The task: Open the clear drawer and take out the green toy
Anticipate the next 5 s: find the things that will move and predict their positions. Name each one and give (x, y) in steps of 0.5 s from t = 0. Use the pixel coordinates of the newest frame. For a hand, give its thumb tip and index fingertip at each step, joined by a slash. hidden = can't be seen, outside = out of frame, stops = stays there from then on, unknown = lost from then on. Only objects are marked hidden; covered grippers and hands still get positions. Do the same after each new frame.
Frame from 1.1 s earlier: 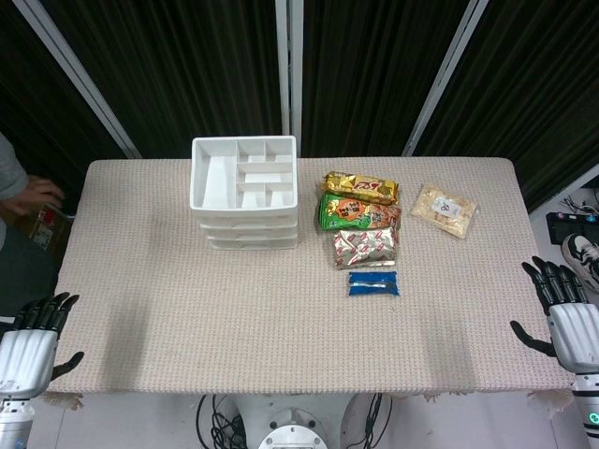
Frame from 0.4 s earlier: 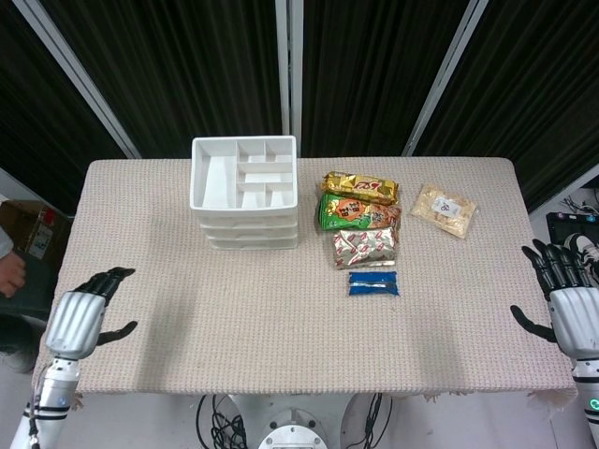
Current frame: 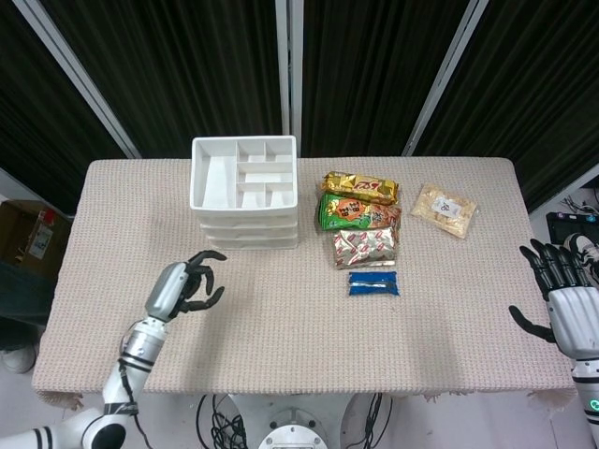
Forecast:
clear plastic drawer: (247, 194) (247, 194) (247, 194) (249, 192) (250, 194) (249, 197) (249, 197) (249, 197) (249, 199) (250, 205) (252, 225)
green toy: hidden hidden hidden hidden hidden hidden hidden hidden hidden (246, 212) (247, 228)
left robot hand: (223, 288)/(226, 258) (261, 261)/(257, 227) (260, 252)/(256, 223) (263, 244)/(263, 220) (260, 246)/(264, 230) (253, 259)/(260, 245) (244, 263)/(249, 239) (230, 247)/(234, 221) (235, 246)/(239, 222) (237, 252)/(243, 233) (239, 275)/(245, 257)
right robot hand: (510, 307)/(521, 247) (510, 310)/(520, 250) (516, 311)/(527, 252) (520, 314)/(533, 254) (521, 318)/(533, 257) (518, 320)/(531, 260) (519, 321)/(532, 261) (523, 323)/(537, 263) stops

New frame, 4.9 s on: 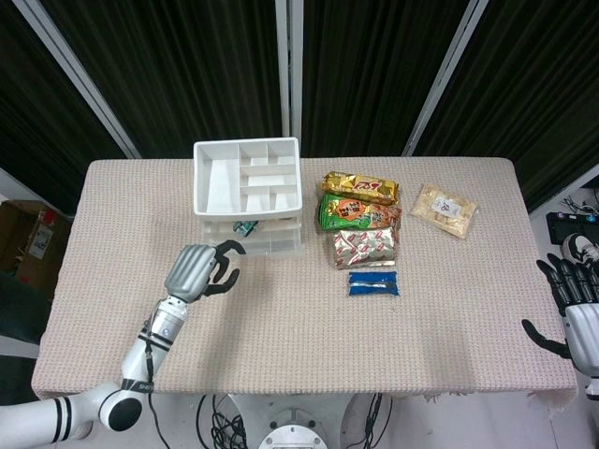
clear plastic drawer: (251, 221) (256, 242) stops
green toy: (246, 224) (251, 242) (252, 242) (252, 246) (252, 246) (252, 246) (252, 245) (252, 242) (273, 270) (295, 318) (301, 337)
left robot hand: (238, 270)/(244, 253) (242, 294)/(250, 275) (244, 305)/(255, 268) (226, 298)/(241, 263) (231, 256)/(252, 229) (246, 254)/(263, 230) (249, 254)/(266, 232) (251, 251)/(266, 231) (272, 281)/(287, 267) (296, 329)/(311, 321) (290, 340)/(317, 323)
right robot hand: (523, 321)/(537, 261) (524, 323)/(539, 263) (524, 322)/(539, 262) (529, 324)/(546, 264) (531, 326)/(548, 266) (530, 326)/(547, 266) (533, 327)/(549, 267) (532, 326)/(549, 266) (532, 327)/(548, 267) stops

